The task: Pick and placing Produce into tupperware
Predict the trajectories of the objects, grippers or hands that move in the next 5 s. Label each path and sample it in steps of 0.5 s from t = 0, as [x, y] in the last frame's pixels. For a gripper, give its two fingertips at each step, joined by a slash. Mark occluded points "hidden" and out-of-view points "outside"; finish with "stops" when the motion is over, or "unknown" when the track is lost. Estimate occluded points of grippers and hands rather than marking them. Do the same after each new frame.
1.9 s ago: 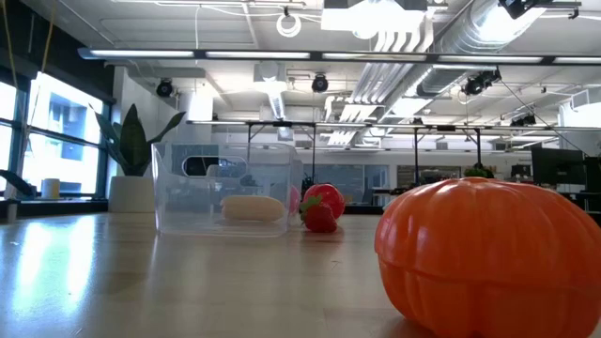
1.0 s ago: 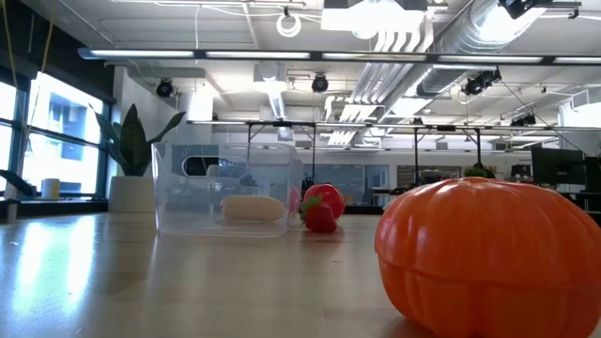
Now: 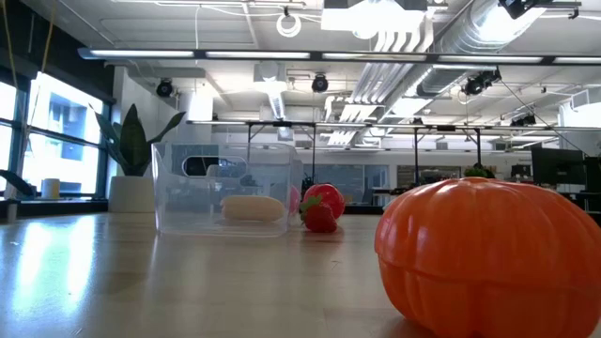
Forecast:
dark green toy watermelon: hidden hidden [198, 1] [226, 98] [236, 172] [234, 195] [230, 195] [223, 196] [217, 196] stops
robot's left gripper: outside outside outside [243, 94]/[225, 79] [243, 187]/[213, 184] [250, 196]/[220, 195] [238, 195]/[212, 196] [233, 196]/[207, 195] [233, 196]/[201, 195] [233, 184]/[208, 181] [270, 134]/[253, 126]

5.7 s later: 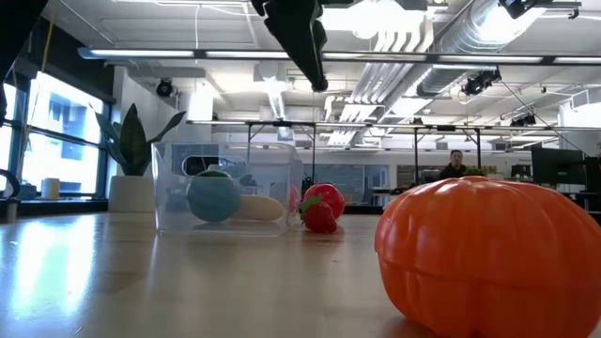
robot's left gripper: [319, 87]/[312, 78] [307, 85]/[290, 75] [271, 68]/[246, 57] [270, 56]/[249, 44] [331, 85]/[333, 77] [352, 137]/[360, 128] [337, 154]/[349, 146] [317, 171]/[330, 166] [313, 186]/[331, 179] [311, 196]/[333, 187] [321, 201]/[341, 191]

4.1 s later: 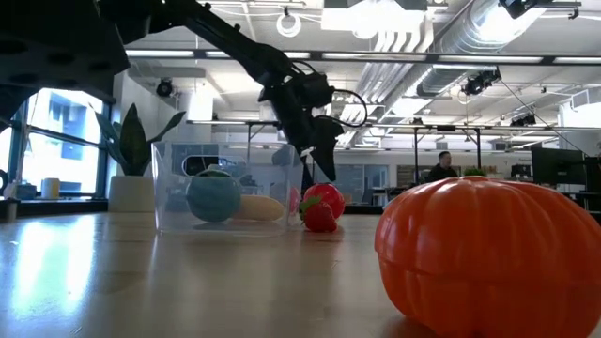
robot's left gripper: [311, 186]/[331, 179] [314, 203]/[335, 193] [320, 202]/[341, 193] [325, 207]/[345, 197] [326, 206]/[344, 199] [328, 205]/[344, 199] [326, 208]/[344, 203] [326, 208]/[344, 205] [326, 208]/[343, 206] [330, 207]/[345, 204] [331, 207]/[345, 204]

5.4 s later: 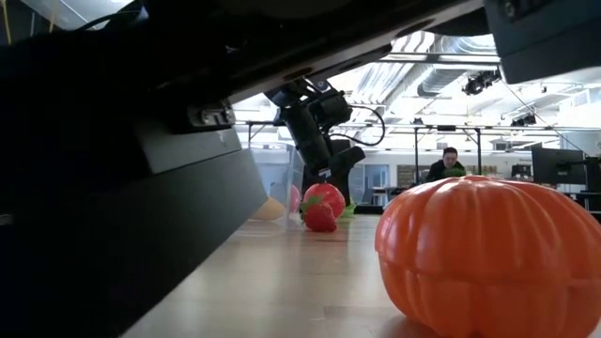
light green toy vegetable: [337, 207] [342, 196] [347, 184] [314, 135] [290, 106] [267, 95] [227, 132] [209, 165] [207, 183] [208, 190] [201, 199]
robot's left gripper: [331, 206]/[345, 204] [332, 206]/[346, 204] [340, 192]/[352, 188] [314, 136]/[315, 129] [296, 75]/[283, 62] [255, 104]/[236, 90] [226, 135]/[202, 125] [214, 162]/[183, 156] [217, 178]/[182, 176] [222, 181]/[186, 178] [209, 196]/[172, 193]

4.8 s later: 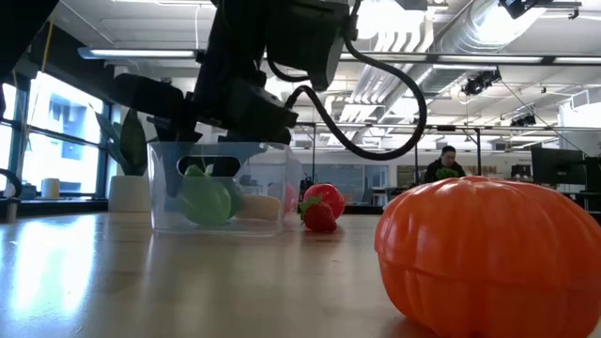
light green toy vegetable: [204, 197] [196, 202] [191, 204] stops
clear plastic container: [224, 189] [217, 189] [213, 189] stops
robot's left gripper: [209, 196]/[172, 193] [203, 193]/[165, 189] [205, 190]/[158, 185] [239, 131]/[202, 122] [290, 46]/[280, 39] [273, 0]/outside outside [158, 25]/[149, 23] [148, 40]/[139, 38] stops

